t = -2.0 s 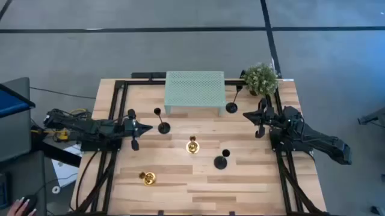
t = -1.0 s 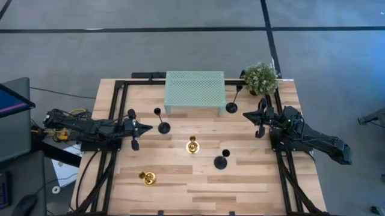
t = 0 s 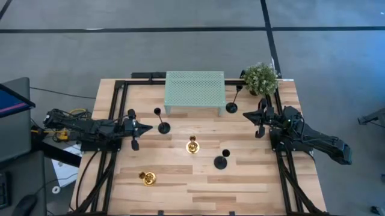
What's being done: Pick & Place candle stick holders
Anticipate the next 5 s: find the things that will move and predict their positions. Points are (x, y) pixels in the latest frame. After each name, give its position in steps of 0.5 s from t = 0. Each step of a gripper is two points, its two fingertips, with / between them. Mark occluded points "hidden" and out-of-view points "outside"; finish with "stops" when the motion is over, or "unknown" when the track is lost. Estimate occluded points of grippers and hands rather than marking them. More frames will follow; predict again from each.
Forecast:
robot's right gripper: (243, 114)/(243, 114) (243, 114)/(243, 114) (243, 114)/(243, 114) (243, 114)/(243, 114) (243, 114)/(243, 114) (243, 114)/(243, 114) (243, 114)/(243, 114) (243, 114)/(243, 114) (244, 112)/(244, 112) (242, 109)/(242, 109) (238, 106)/(238, 106)

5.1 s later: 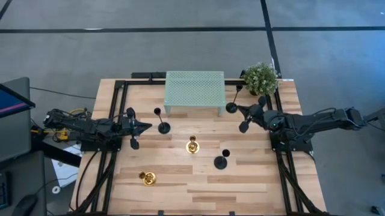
tall black candlestick holder: (234, 100) (234, 100) (234, 100) (234, 100) (236, 99) (236, 92) (230, 82) (219, 75) (206, 72) (195, 70) (198, 68)
robot's right gripper: (237, 106)/(237, 106) (235, 103)/(240, 99) (233, 96)/(240, 92) (233, 92)/(239, 90) (237, 90)/(238, 90) (232, 88)/(232, 88) (234, 73)/(234, 73) (212, 67)/(212, 67) (200, 61)/(200, 61) (194, 61)/(194, 61) (195, 59)/(195, 59)

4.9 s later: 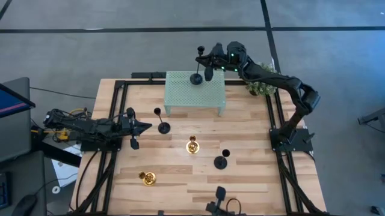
robot's left gripper: (152, 125)/(152, 125) (154, 127)/(154, 127) (155, 128)/(155, 128) (155, 128)/(155, 128) (155, 128)/(155, 128) (155, 128)/(155, 128) (155, 127)/(155, 128) (156, 133)/(156, 134) (158, 139)/(158, 139) (165, 142)/(165, 142) (167, 145)/(167, 145)
robot's right gripper: (196, 59)/(196, 59) (194, 60)/(194, 60) (194, 60)/(195, 59) (197, 64)/(200, 57) (222, 78)/(224, 70) (235, 100)/(235, 96) (238, 112)/(238, 110) (233, 118)/(233, 115) (230, 111)/(230, 109) stops

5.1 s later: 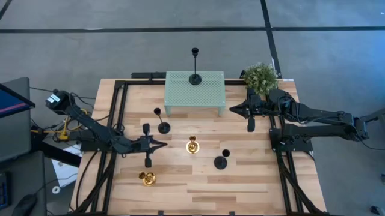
gold candlestick holder: (192, 145) (192, 145) (192, 145) (192, 145) (192, 145) (192, 145) (192, 145) (192, 145) (193, 146) (192, 147) (187, 128)
robot's left gripper: (167, 144)/(167, 144) (171, 139)/(171, 139) (176, 142)/(176, 142) (179, 140)/(179, 143) (188, 138)/(189, 145) (194, 140)/(194, 148) (194, 139)/(195, 144) (194, 140)/(195, 142) (195, 142)/(195, 143) (192, 144)/(192, 145) (187, 124)/(187, 125)

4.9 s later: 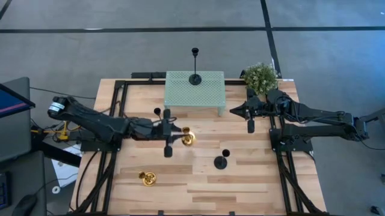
gold candlestick holder: (188, 137) (184, 102) (186, 89) (189, 89) (187, 87) stops
robot's left gripper: (188, 131)/(188, 133) (181, 89)/(182, 91) (187, 80)/(188, 81) (190, 80)/(190, 81) (188, 79)/(188, 81) (189, 79)/(189, 81) (190, 80)/(191, 82) (187, 76)/(190, 80) (185, 75)/(190, 81) (177, 75)/(183, 83) (163, 78)/(167, 87)

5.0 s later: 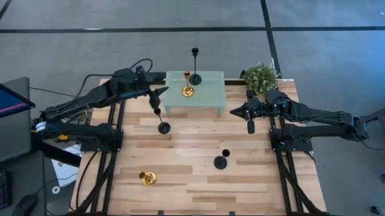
robot's left gripper: (163, 78)/(167, 87) (156, 108)/(155, 114) (149, 135)/(149, 136) (142, 153)/(142, 153) (138, 167)/(137, 167) (141, 168)/(141, 168) (140, 172)/(140, 172) (141, 172)/(141, 172) (147, 168)/(143, 172) (150, 172)/(144, 178) (151, 174)/(146, 179)
robot's right gripper: (230, 112)/(230, 112) (230, 112)/(230, 112) (230, 113)/(230, 113) (225, 112)/(225, 112) (220, 112)/(220, 112) (219, 119)/(219, 119) stops

